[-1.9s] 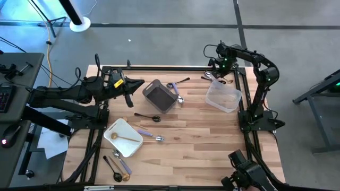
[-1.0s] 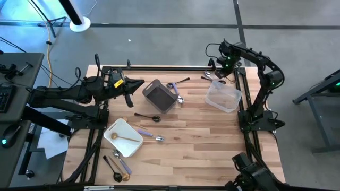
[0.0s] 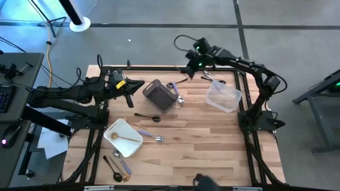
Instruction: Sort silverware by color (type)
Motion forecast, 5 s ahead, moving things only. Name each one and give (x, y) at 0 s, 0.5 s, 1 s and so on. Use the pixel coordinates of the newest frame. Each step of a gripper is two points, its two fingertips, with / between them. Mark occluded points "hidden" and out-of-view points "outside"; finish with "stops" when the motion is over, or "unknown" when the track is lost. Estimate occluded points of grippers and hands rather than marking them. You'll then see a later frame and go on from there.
wooden spoon: (185, 75) (174, 88) (185, 89) (184, 90) (183, 92) (182, 94) (180, 96) (179, 97) (179, 97) (179, 97) (171, 96)
robot's left gripper: (145, 82)/(145, 82) (142, 93)/(142, 93) (149, 89)/(149, 89) (160, 93)/(160, 94) (160, 90)/(160, 95) (160, 92)/(160, 99) (167, 88)/(168, 94) (176, 88)/(178, 94) (177, 90)/(178, 92) (177, 91)/(178, 91) (170, 93)/(170, 93)
robot's right gripper: (181, 73)/(181, 73) (178, 89)/(178, 89) (185, 88)/(185, 88) (183, 89)/(183, 89) (181, 94)/(181, 94) (180, 94)/(180, 94) (177, 97)/(177, 97) (177, 97)/(177, 97) (177, 96)/(177, 96) (177, 97)/(177, 96) (184, 92)/(184, 86)

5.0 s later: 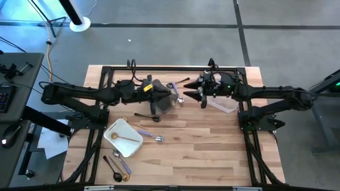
wooden spoon: (171, 96) (152, 99) (150, 99) (149, 99) (147, 99) (130, 126) hidden hidden hidden (123, 141) (123, 141)
robot's left gripper: (170, 93)/(170, 93) (149, 94)/(149, 94) (147, 93)/(147, 94) (147, 93)/(147, 94) (146, 95)/(146, 95) (133, 124)/(133, 124) (127, 134)/(127, 135) (126, 138)/(126, 139) (127, 137)/(126, 140) (129, 130)/(128, 135) (144, 86)/(146, 92)
robot's right gripper: (184, 92)/(184, 86) (195, 88)/(195, 81) (191, 93)/(191, 89) (192, 95)/(192, 94) (192, 95)/(192, 95) (192, 95)/(192, 95) (192, 95)/(192, 95) (192, 95)/(192, 95) (192, 92)/(192, 92) stops

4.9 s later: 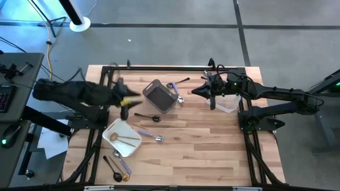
robot's left gripper: (142, 92)/(143, 99) (153, 83)/(154, 89) (155, 87)/(155, 87) (155, 87)/(155, 87) (155, 87)/(155, 87) (155, 90)/(155, 90) (144, 111)/(144, 111) (139, 122)/(139, 122) (134, 126)/(134, 126) (128, 127)/(128, 127) (129, 126)/(129, 126)

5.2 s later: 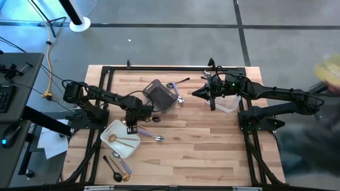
wooden spoon: (134, 124) (133, 123) (133, 123) (133, 123) (133, 123) (133, 123) (134, 123) (135, 123) (136, 123) (141, 117) (150, 109)
robot's left gripper: (131, 125)/(131, 125) (134, 123)/(134, 123) (135, 123)/(135, 123) (135, 122)/(135, 123) (135, 119)/(136, 123) (135, 120)/(136, 124) (137, 121)/(137, 123) (137, 122)/(137, 122) (139, 121)/(139, 121) (145, 116)/(145, 116) (162, 99)/(162, 99)

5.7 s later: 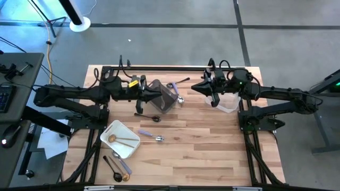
wooden spoon: (162, 97) (162, 96) (162, 96) (149, 109) (136, 123) (123, 136) (121, 137) (121, 137) hidden hidden (120, 138)
robot's left gripper: (162, 93)/(162, 93) (162, 90)/(162, 90) (162, 91)/(162, 91) (142, 124)/(142, 124) (125, 137)/(125, 137) (122, 137)/(122, 137) (120, 137)/(120, 137) (122, 138)/(122, 138) (122, 138)/(122, 139) (122, 137)/(121, 141) (121, 133)/(119, 137)

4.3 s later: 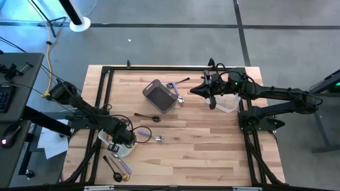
robot's left gripper: (122, 138)/(121, 140) (121, 135)/(119, 140) (124, 125)/(122, 131) (144, 83)/(144, 89) (155, 83)/(155, 84) (156, 88)/(156, 88) (156, 88)/(156, 88) (155, 86)/(155, 86) (154, 80)/(154, 80) stops
robot's right gripper: (190, 90)/(190, 90) (190, 91)/(190, 91) (190, 91)/(190, 91) (190, 91)/(190, 91) (190, 90)/(190, 90) (190, 89)/(190, 89) (190, 89)/(190, 89) (190, 89)/(190, 89) (195, 60)/(195, 60) (211, 61)/(211, 61) (210, 77)/(213, 76)

